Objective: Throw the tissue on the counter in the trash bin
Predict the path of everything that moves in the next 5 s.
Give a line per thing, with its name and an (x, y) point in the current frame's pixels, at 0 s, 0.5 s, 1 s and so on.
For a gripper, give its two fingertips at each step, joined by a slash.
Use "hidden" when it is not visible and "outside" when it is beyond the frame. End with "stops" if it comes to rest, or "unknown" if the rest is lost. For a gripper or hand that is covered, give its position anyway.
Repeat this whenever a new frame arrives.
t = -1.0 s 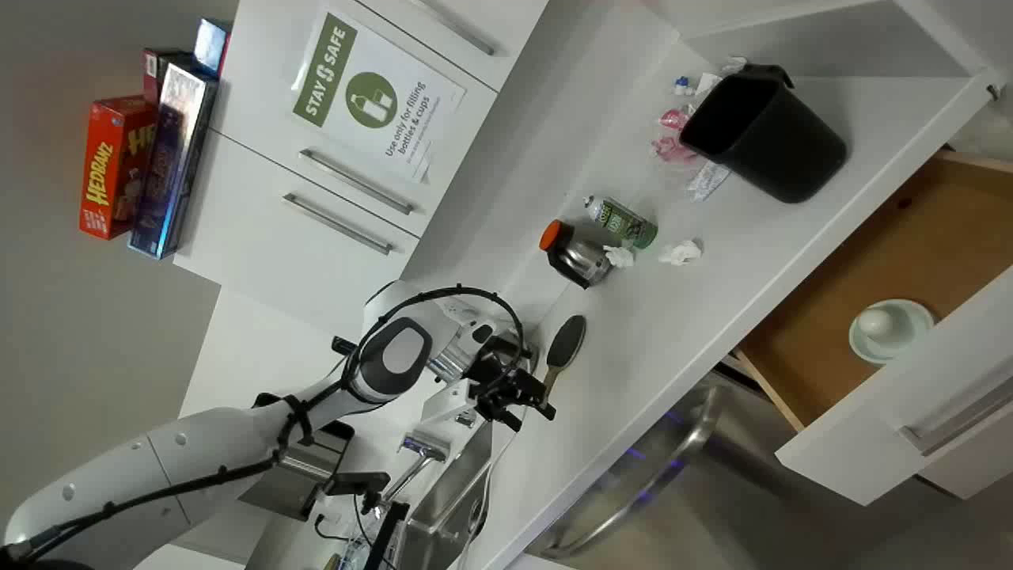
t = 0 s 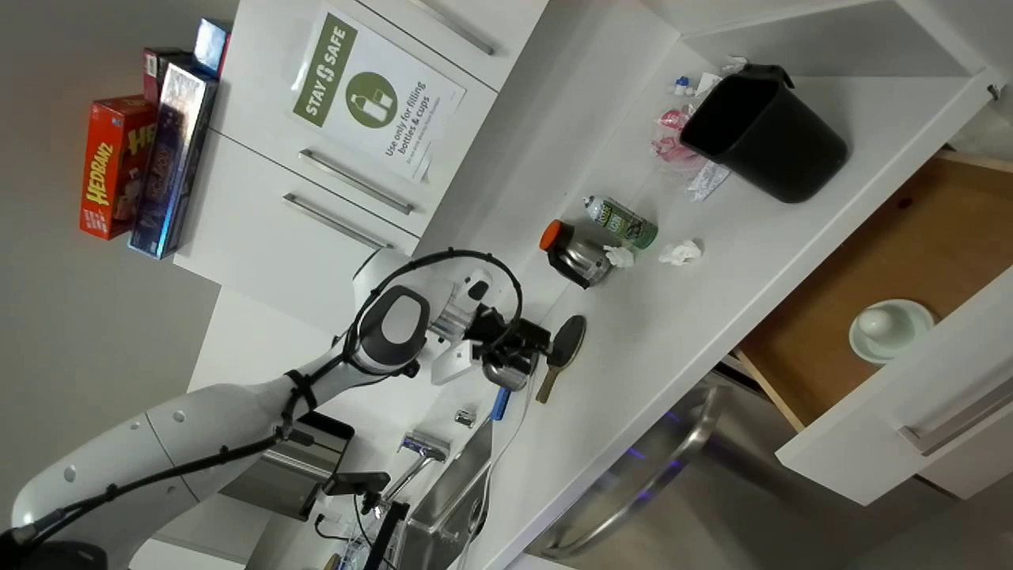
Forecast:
crumpled white tissue: (681, 253) (681, 253) (681, 253) (681, 253) (677, 245) (672, 235) (667, 225) (658, 171) (647, 111) (689, 106) hidden
gripper: (559, 359)/(529, 372) (621, 264)/(591, 274) (674, 257)/(644, 264) (676, 251)/(647, 259) (693, 248)/(664, 256) (692, 248)/(681, 251) (673, 232)/(672, 233) (643, 169)/(642, 170) (648, 118)/(647, 118) (692, 118)/(691, 118) (705, 116)/(689, 113)

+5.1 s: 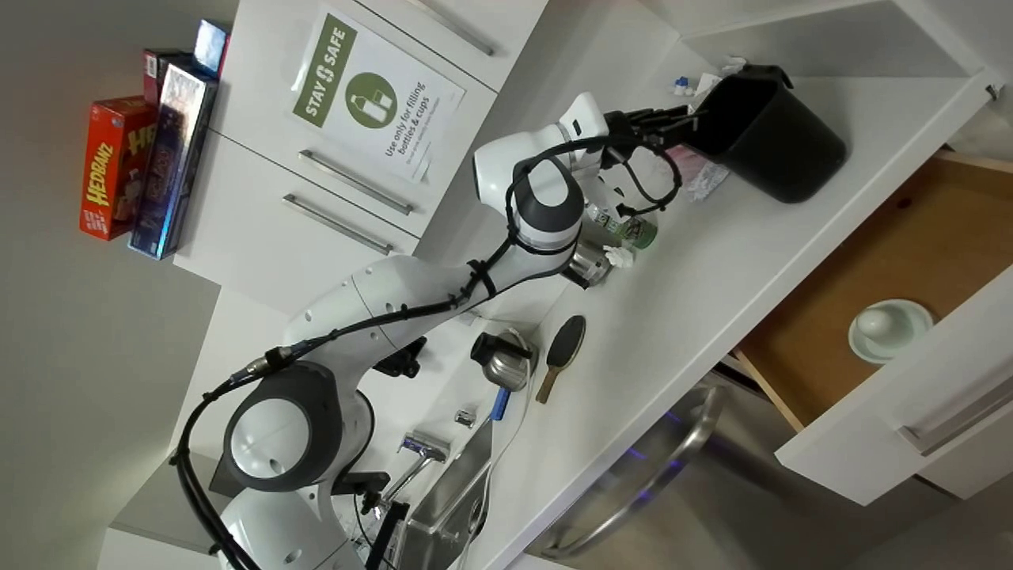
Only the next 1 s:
gripper: (705, 116)/(683, 112) (680, 128)/(646, 121) (650, 139)/(616, 131)

